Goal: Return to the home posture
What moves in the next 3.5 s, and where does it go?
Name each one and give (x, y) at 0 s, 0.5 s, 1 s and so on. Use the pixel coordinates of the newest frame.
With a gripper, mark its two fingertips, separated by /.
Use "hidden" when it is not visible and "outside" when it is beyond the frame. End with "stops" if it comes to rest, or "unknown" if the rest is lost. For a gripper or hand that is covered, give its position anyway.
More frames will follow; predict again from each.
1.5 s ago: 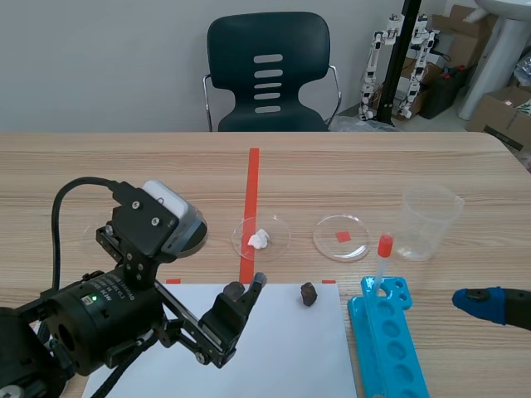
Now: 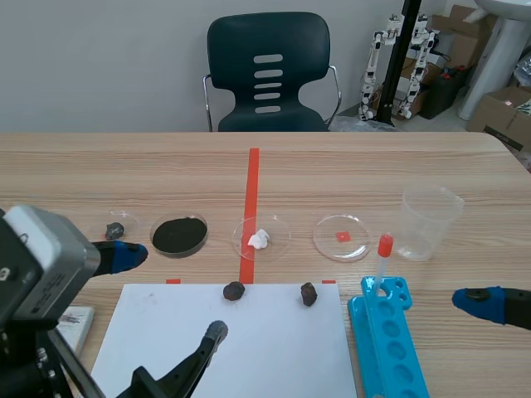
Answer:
robot's left gripper: (144, 260)/(212, 320) (79, 271)/(151, 334) (72, 269)/(143, 331) stops

